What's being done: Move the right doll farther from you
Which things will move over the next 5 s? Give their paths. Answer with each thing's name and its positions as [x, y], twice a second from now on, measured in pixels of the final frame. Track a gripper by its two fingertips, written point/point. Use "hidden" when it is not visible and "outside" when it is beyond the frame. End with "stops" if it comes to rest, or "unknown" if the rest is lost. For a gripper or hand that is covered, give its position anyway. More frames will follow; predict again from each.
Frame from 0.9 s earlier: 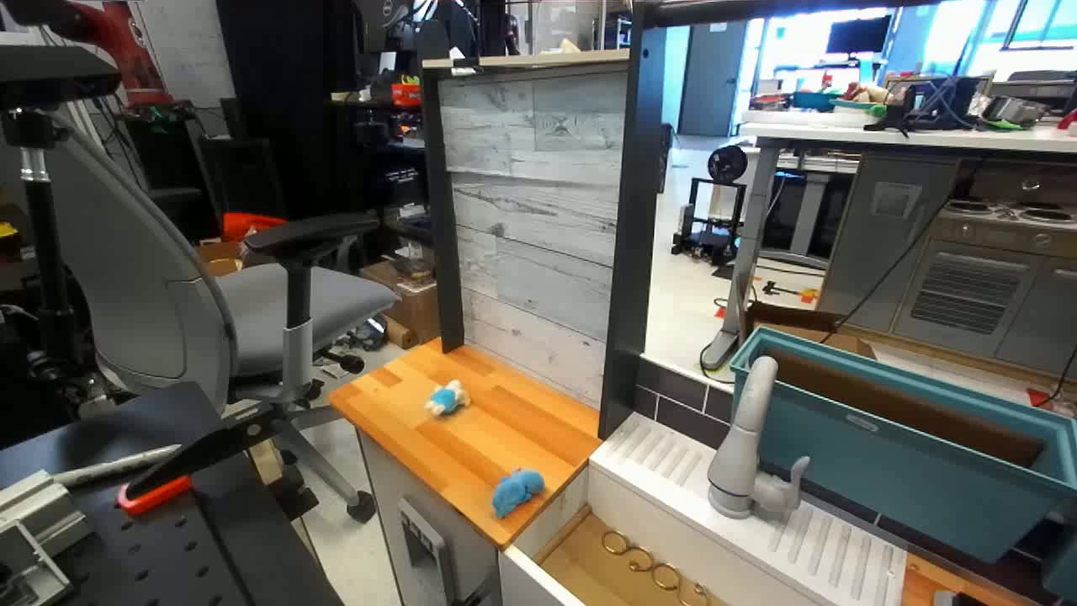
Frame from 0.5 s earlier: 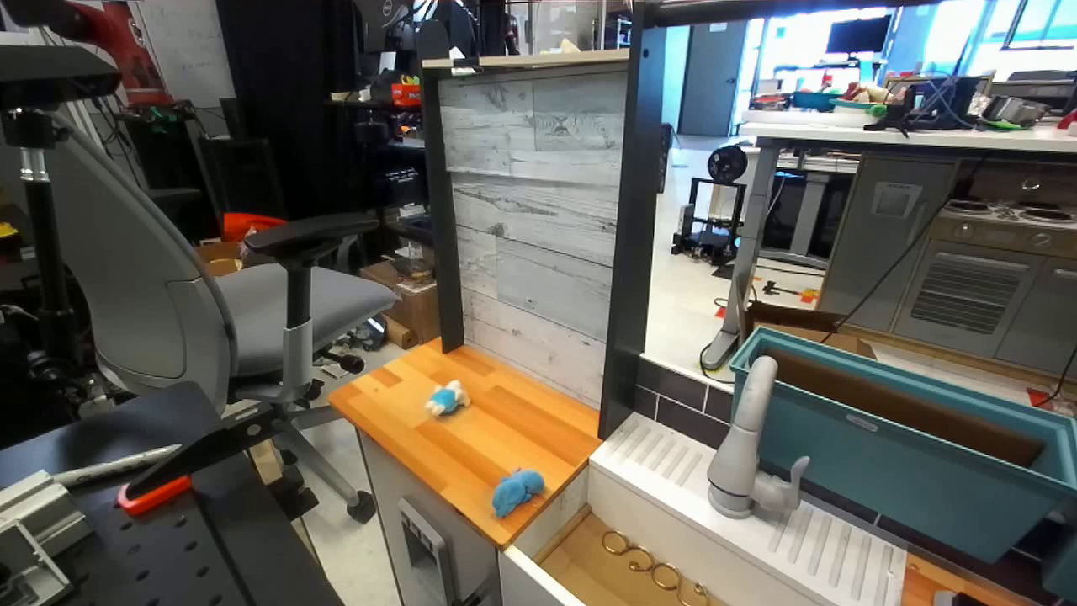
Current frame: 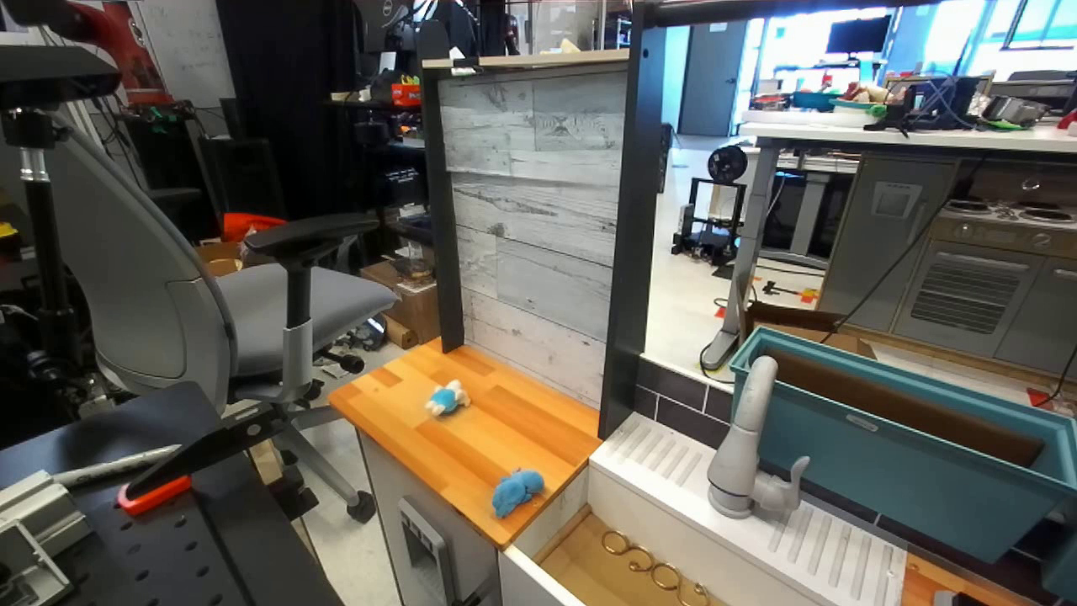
blue plush toy: [517, 492] [517, 492] [517, 492] [517, 492] [517, 492] [517, 492] [517, 492] [517, 491] [521, 487] [525, 481] [519, 452]
robot gripper: outside outside outside [430, 396]/[529, 424] [474, 424]/[555, 451] [474, 454]/[541, 487] [482, 478]/[546, 511] [489, 494]/[542, 520] [505, 498]/[536, 513] [520, 500]/[531, 505] [515, 472]/[526, 476]

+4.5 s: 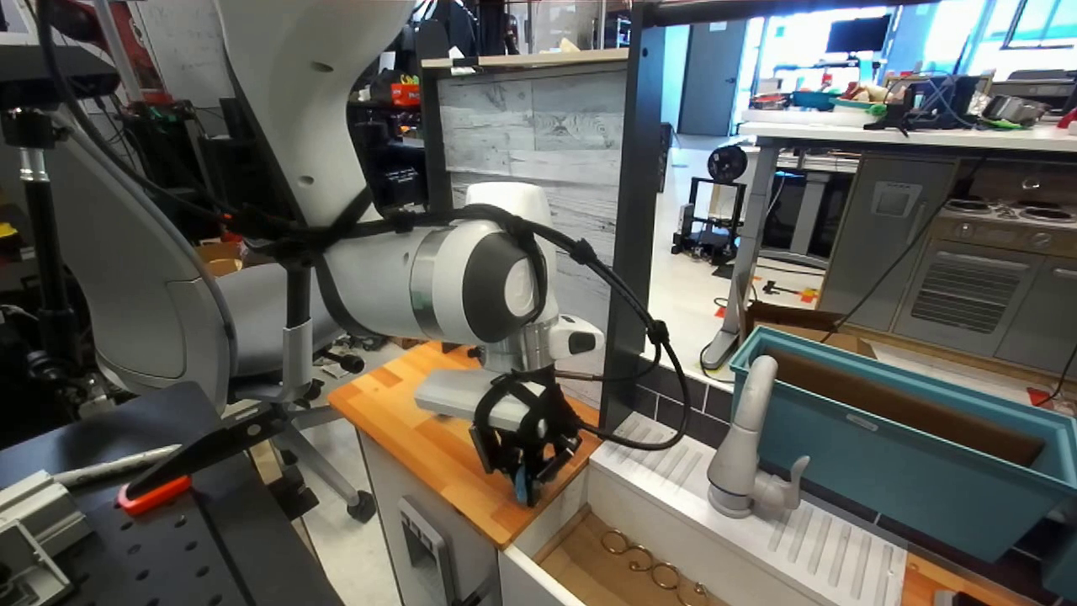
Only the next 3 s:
blue plush toy: [525, 483] [519, 454] [513, 425] [513, 408] [530, 420] stops
robot gripper: [520, 502]/[532, 507] [515, 473]/[526, 478] [510, 445]/[521, 449] [511, 427]/[520, 430] [520, 437]/[540, 439] [505, 428]/[555, 430] [469, 397]/[537, 397]

